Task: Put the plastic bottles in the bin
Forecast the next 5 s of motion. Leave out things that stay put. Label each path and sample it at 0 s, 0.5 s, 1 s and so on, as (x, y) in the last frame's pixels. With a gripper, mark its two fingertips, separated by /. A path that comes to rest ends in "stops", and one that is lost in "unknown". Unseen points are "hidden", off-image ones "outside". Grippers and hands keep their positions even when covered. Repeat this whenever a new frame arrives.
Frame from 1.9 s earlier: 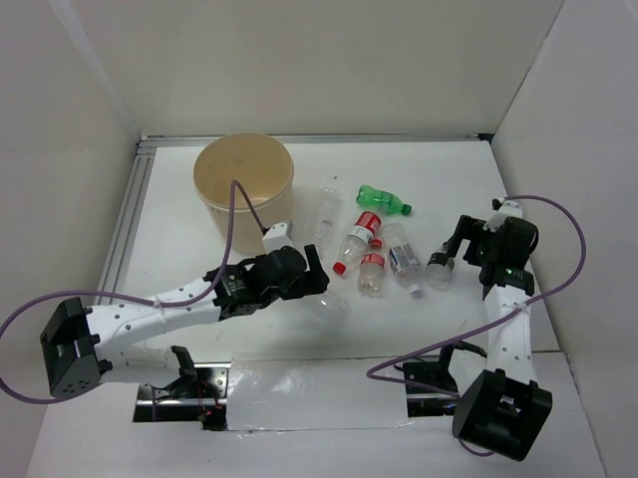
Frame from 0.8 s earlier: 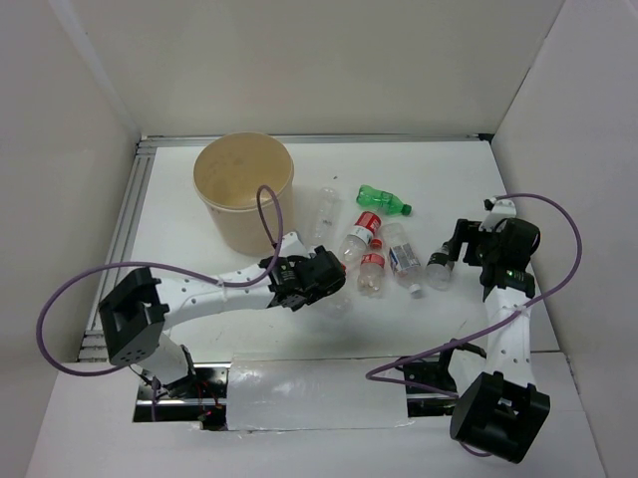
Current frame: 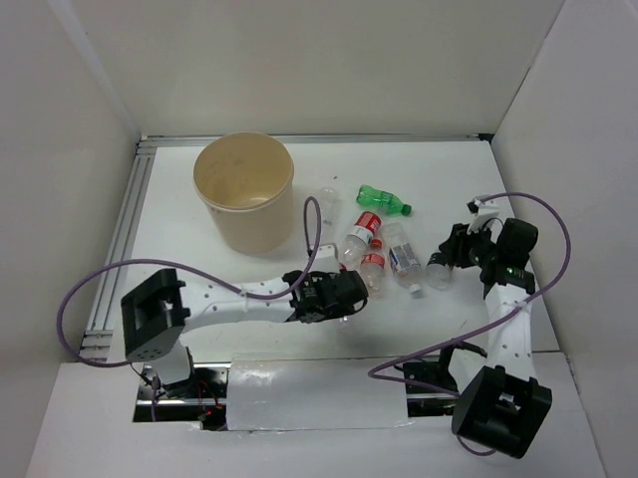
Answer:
clear bottle with white cap: (329, 302) (323, 215) (265, 183) (253, 179) (250, 194) stops
clear bottle with blue-white label: (402, 259) (402, 259) (402, 259) (405, 259) (401, 208) (280, 136) (249, 160) (264, 188) stops
small red-label bottle: (372, 269) (372, 269) (372, 269) (372, 269) (372, 269) (372, 269) (372, 269) hidden hidden (373, 197) hidden
robot's left gripper: (331, 306)/(348, 303) (301, 182)/(321, 180) (218, 150)/(239, 141) (224, 157)/(260, 150) (279, 279)/(310, 293) (285, 320)/(315, 332) (297, 315)/(327, 329) (362, 272)/(394, 286) (358, 271)/(383, 282) (364, 261)/(386, 271) (255, 146)/(282, 141)
robot's right gripper: (440, 246)/(452, 243) (402, 244)/(424, 235) (387, 249)/(413, 240) (391, 257)/(415, 250) (397, 204)/(414, 195) (273, 120)/(285, 99) (241, 137)/(260, 114) (435, 162)/(440, 161) (456, 234)/(484, 238) (454, 243)/(476, 247) (443, 251)/(466, 256)

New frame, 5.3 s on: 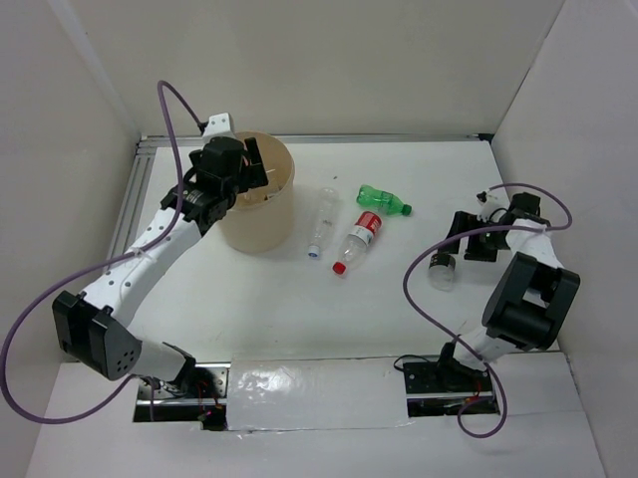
small black-label bottle: (442, 266) (435, 265) (427, 208) (347, 157) (268, 159) (237, 197) (228, 194) stops
clear bottle with blue cap: (322, 222) (322, 222) (322, 222) (322, 222) (322, 222) (322, 222) (322, 222) (322, 221) (326, 200) (281, 155) (241, 153)
robot's left gripper: (224, 175)/(259, 168) (244, 188)/(281, 191) (272, 271)/(304, 283) (269, 298)/(299, 309) (262, 304)/(293, 312) (291, 269)/(323, 279) (321, 219)/(352, 225) (302, 213)/(330, 219) (314, 220)/(331, 224) (280, 126)/(303, 126) (216, 150)/(247, 146)
robot's right gripper: (439, 251)/(464, 256) (423, 261)/(447, 267) (422, 226)/(442, 225) (338, 137)/(355, 119) (254, 165)/(266, 147) (316, 122)/(335, 107) (408, 223)/(431, 217) (409, 238)/(431, 229) (393, 241)/(413, 234) (376, 239)/(395, 234) (352, 239)/(375, 237)

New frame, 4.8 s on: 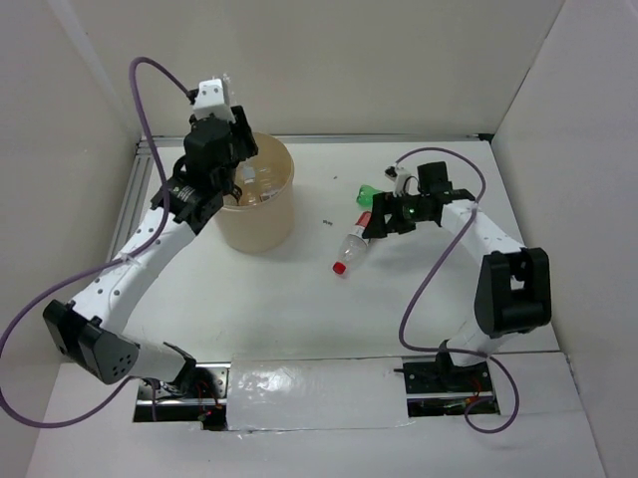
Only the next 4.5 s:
clear bottle with blue cap: (233, 124) (249, 182) (254, 189) stops
tall red-label bottle: (358, 241) (358, 241) (353, 215) (309, 98) (223, 157) (237, 167) (240, 173) stops
green bottle: (383, 200) (383, 200) (383, 199) (383, 198) (383, 198) (383, 198) (383, 200) (376, 191) (325, 116) (249, 155)
robot's left gripper: (228, 131)/(250, 127) (214, 150)/(251, 145) (245, 212)/(281, 218) (267, 306)/(297, 317) (273, 315)/(302, 326) (276, 316)/(305, 327) (277, 318)/(306, 330) (276, 320)/(305, 331) (276, 318)/(305, 329) (270, 316)/(298, 326)
robot's right gripper: (363, 236)/(382, 231) (351, 236)/(375, 237) (348, 232)/(360, 231) (303, 102)/(314, 90) (230, 134)/(252, 113) (362, 129)/(385, 114) (369, 191)/(387, 174) (374, 212)/(386, 199) (311, 127)/(322, 103) (239, 168)/(248, 148)

